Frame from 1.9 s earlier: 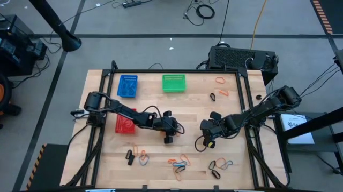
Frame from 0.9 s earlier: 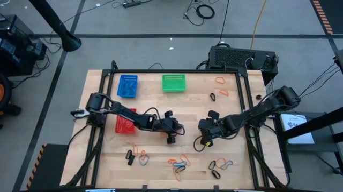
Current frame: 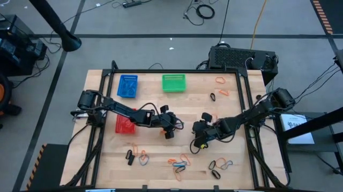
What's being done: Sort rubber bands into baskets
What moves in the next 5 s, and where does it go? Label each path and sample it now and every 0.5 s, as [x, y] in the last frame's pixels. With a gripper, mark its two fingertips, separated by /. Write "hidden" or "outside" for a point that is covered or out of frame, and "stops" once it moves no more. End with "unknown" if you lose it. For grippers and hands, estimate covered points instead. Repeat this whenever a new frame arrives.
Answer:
robot's left gripper: [178, 120]/[179, 123] [181, 124]/[181, 128] [183, 124]/[184, 127] [185, 123]/[186, 126] [185, 122]/[185, 122] [170, 113]/[170, 113] [141, 95]/[141, 95] [129, 84]/[129, 84] [128, 82]/[130, 85] [131, 88]/[133, 91] [150, 139]/[149, 143]

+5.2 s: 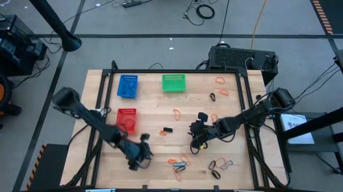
robot's left gripper: [154, 156]/[152, 160] [154, 159]/[153, 163] [145, 164]/[144, 168] [144, 163]/[143, 167] [143, 162]/[142, 166] [140, 164]/[140, 164] [143, 162]/[143, 163] [141, 137]/[141, 137] [130, 99]/[130, 99] [128, 82]/[128, 82] [127, 80]/[127, 80]

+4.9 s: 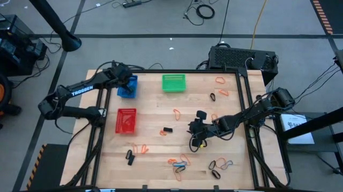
robot's left gripper: [127, 80]/[127, 80] [126, 79]/[128, 81] [138, 85]/[140, 86] [164, 127]/[163, 130] [179, 160]/[178, 163] [188, 156]/[187, 160] [186, 161]/[185, 164] stops
robot's right gripper: [187, 131]/[188, 125] [188, 130]/[189, 125] [188, 130]/[189, 125] [188, 130]/[189, 125] [195, 135]/[196, 130] [202, 130]/[203, 125] [210, 133]/[212, 128] [207, 142]/[209, 137] stops

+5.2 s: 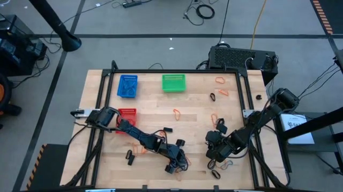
robot's left gripper: [187, 160]/[186, 163] [188, 163]/[188, 163] [171, 144]/[171, 144] [137, 96]/[137, 96] [127, 78]/[127, 78] [127, 81]/[127, 81] [128, 83]/[128, 83] [128, 84]/[128, 84] [126, 82]/[128, 85] [135, 83]/[137, 86] [150, 92]/[151, 96]
robot's right gripper: [206, 143]/[208, 138] [206, 143]/[208, 138] [206, 152]/[207, 147] [213, 166]/[214, 161] [217, 150]/[218, 145] [217, 129]/[220, 126] [216, 126]/[219, 123] [218, 126]/[220, 123] [218, 124]/[218, 124] [217, 124]/[217, 123] [210, 125]/[210, 125]

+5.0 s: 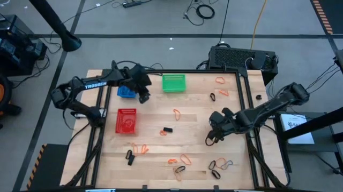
blue rubber band: hidden [205, 127] [205, 130] [206, 133] [206, 136] [206, 136] hidden [206, 130] hidden hidden hidden
black rubber band: hidden [207, 126] [207, 129] [206, 132] stops
robot's left gripper: [149, 92]/[150, 95] [157, 97]/[158, 101] [163, 102]/[163, 106] [185, 138]/[183, 142] [202, 139]/[200, 144] [203, 137]/[201, 141] [202, 138]/[202, 139] [207, 134]/[207, 134] [190, 126]/[190, 126] [153, 121]/[153, 121] [132, 114]/[132, 114]
robot's right gripper: [211, 125]/[211, 125] [207, 128]/[208, 126] [214, 126]/[218, 121] [213, 126]/[217, 122] [213, 127]/[217, 122] [213, 127]/[217, 122] [213, 126]/[216, 121] [213, 127]/[216, 122] [213, 130]/[217, 125] [221, 151]/[223, 146] [227, 158]/[230, 152]

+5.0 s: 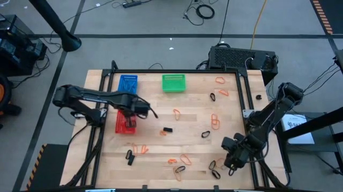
blue rubber band: [227, 165] [227, 165] [227, 165] [227, 165] [227, 165] [227, 165] [227, 165] [227, 165] hidden [227, 164] [223, 159]
robot's left gripper: [131, 112]/[131, 112] [128, 93]/[128, 93] [127, 89]/[127, 89] [129, 84]/[130, 84] [129, 84]/[130, 86] [127, 84]/[129, 88] [129, 84]/[132, 88] [153, 96]/[154, 100] [162, 129]/[161, 134] [186, 154]/[184, 159] [200, 153]/[200, 157]
robot's right gripper: [227, 158]/[230, 152] [228, 158]/[230, 152] [227, 157]/[229, 151] [227, 157]/[229, 151] [227, 158]/[228, 152] [226, 161]/[227, 155] [230, 167]/[230, 161] [232, 166]/[232, 160] [232, 162]/[232, 161] [230, 166]/[230, 166] [221, 150]/[221, 150]

